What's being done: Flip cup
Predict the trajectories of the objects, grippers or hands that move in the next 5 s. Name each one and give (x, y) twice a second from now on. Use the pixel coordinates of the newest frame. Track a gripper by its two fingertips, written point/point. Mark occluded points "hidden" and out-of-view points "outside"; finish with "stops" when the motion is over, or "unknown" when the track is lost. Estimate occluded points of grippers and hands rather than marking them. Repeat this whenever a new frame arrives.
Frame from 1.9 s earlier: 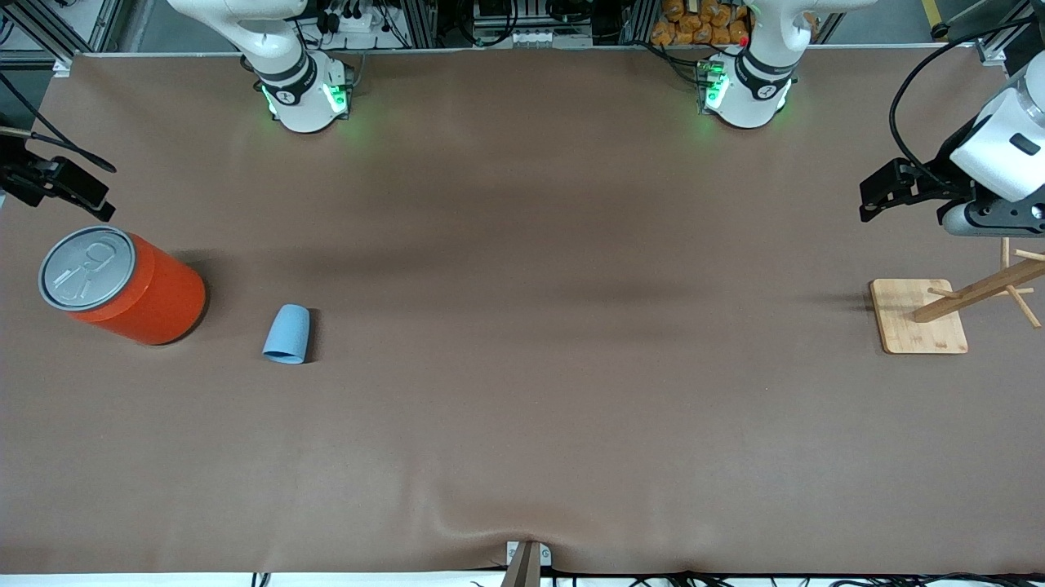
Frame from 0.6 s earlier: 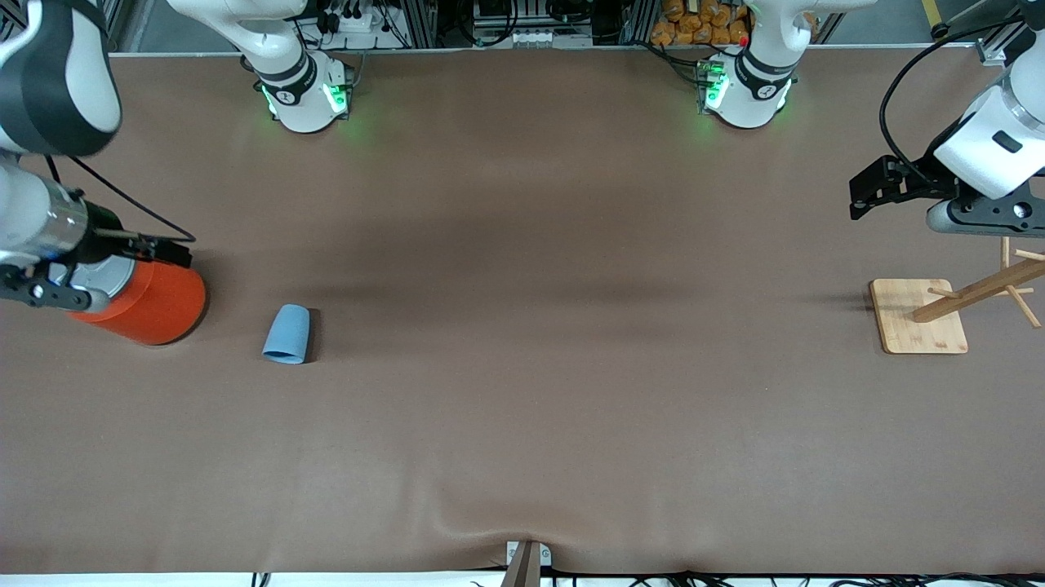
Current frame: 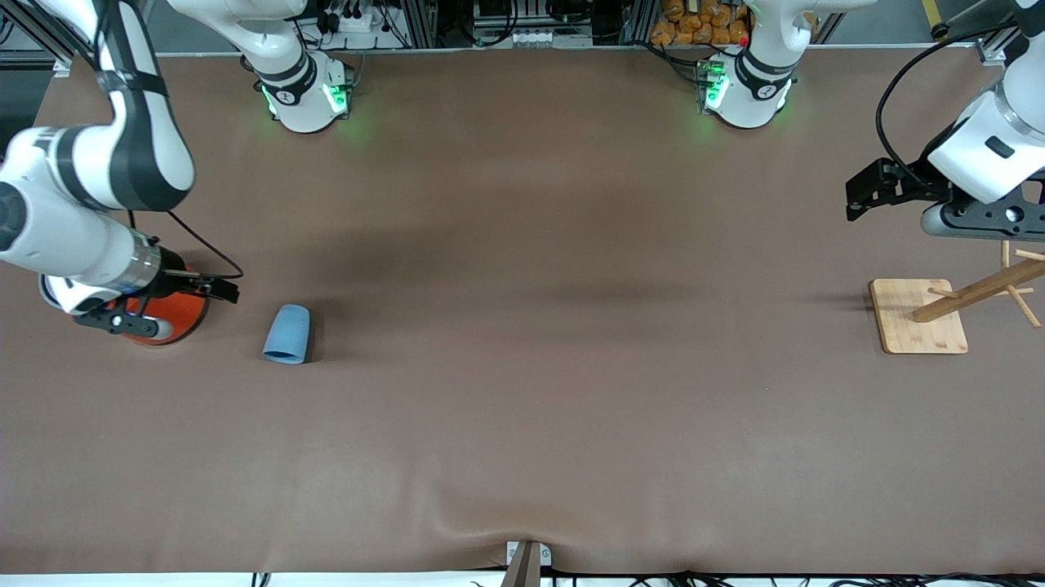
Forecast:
blue cup: (287, 334) (287, 334) (287, 334) (287, 334) (289, 337) (325, 341) (361, 344) (439, 315) (499, 290) (534, 266) (554, 256)
robot's left gripper: (851, 216)/(921, 221) (847, 218)/(916, 223) (845, 219)/(914, 223) (834, 225)/(901, 229) (809, 230)/(873, 233) (807, 232)/(870, 235) (758, 252)/(805, 255) (692, 313)/(731, 316) (620, 316)/(658, 319) (595, 326)/(625, 326) (643, 356)/(661, 350)
robot's right gripper: (185, 288)/(232, 296) (213, 302)/(257, 310) (245, 317)/(287, 320) (266, 326)/(306, 327) (277, 333)/(309, 332) (294, 335)/(328, 332) (340, 338)/(376, 328) (415, 310)/(449, 288) (471, 298)/(494, 268) (527, 278)/(535, 248) (547, 273)/(550, 245)

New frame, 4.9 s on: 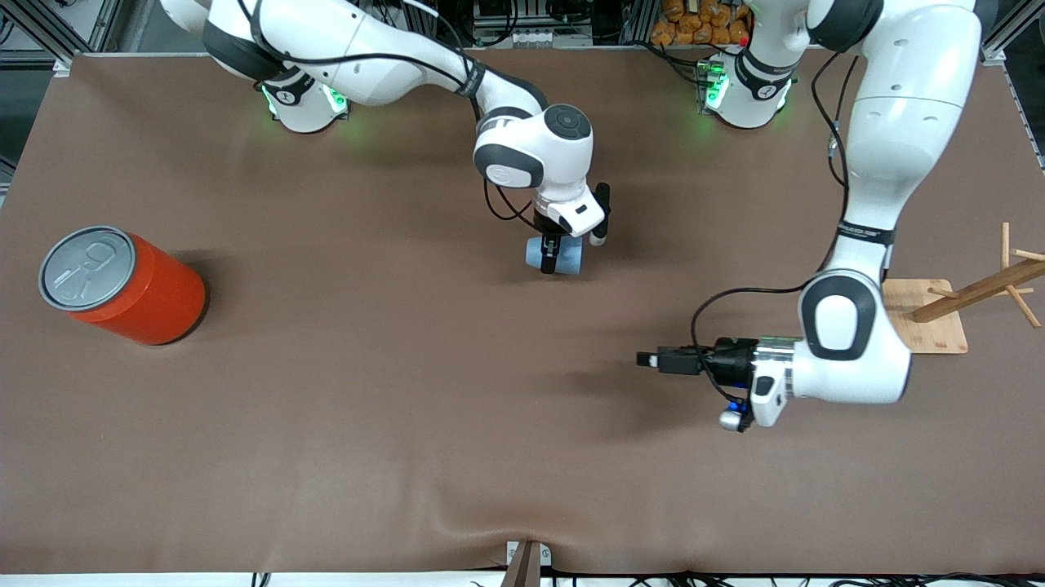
blue cup: (554, 254) (556, 261) (556, 269) (551, 286) (545, 300) (544, 302) (545, 300) (556, 299) (577, 314) hidden hidden
robot's left gripper: (635, 358)/(654, 351) (638, 325)/(655, 324) (633, 283)/(651, 290) (603, 257)/(624, 267) (586, 288)/(606, 297) (552, 305)/(574, 314) (539, 285)/(562, 294) (549, 276)/(559, 280) (564, 306)/(566, 307) (622, 348)/(624, 348) (717, 381)/(720, 381)
robot's right gripper: (546, 271)/(550, 243) (550, 279)/(553, 253) (549, 285)/(554, 252) (547, 282)/(555, 246) (526, 258)/(537, 220) (484, 280)/(503, 239) (409, 326)/(447, 285) (345, 360)/(401, 337) (272, 402)/(331, 394) (221, 428)/(279, 428) (175, 426)/(224, 437)

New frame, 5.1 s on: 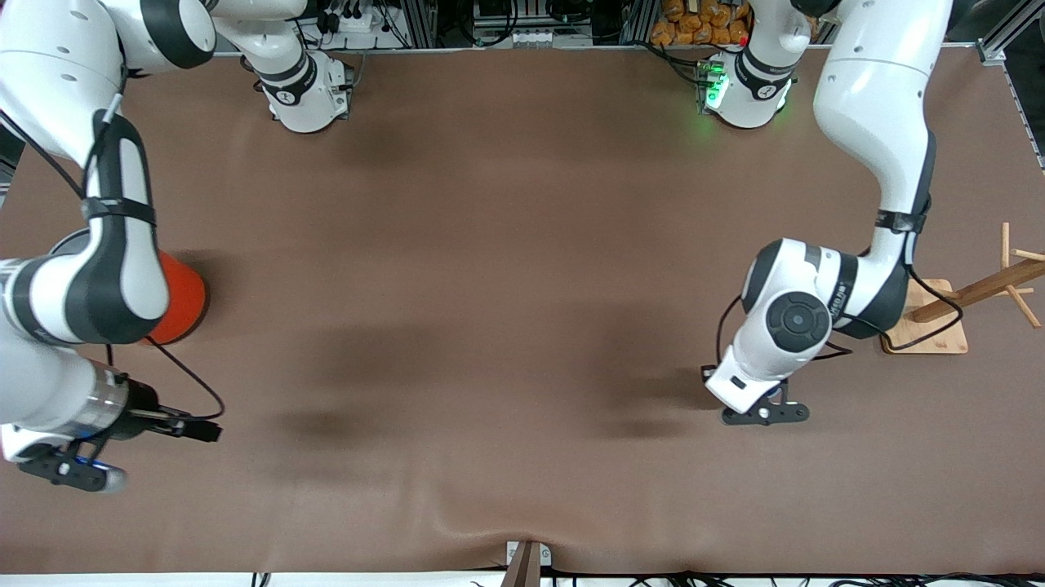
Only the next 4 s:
robot's left gripper: (728, 383)/(731, 383) (725, 388)/(733, 387) (739, 391)/(786, 388) (811, 293)/(880, 293) (857, 217)/(925, 228) (858, 203)/(928, 211) stops
robot's right gripper: (166, 421)/(214, 434) (133, 369)/(180, 386) (109, 287)/(159, 305) (104, 253)/(154, 271) (101, 241)/(152, 258) (92, 240)/(144, 257) (59, 226)/(115, 243) (39, 229)/(106, 244) (63, 229)/(127, 238)

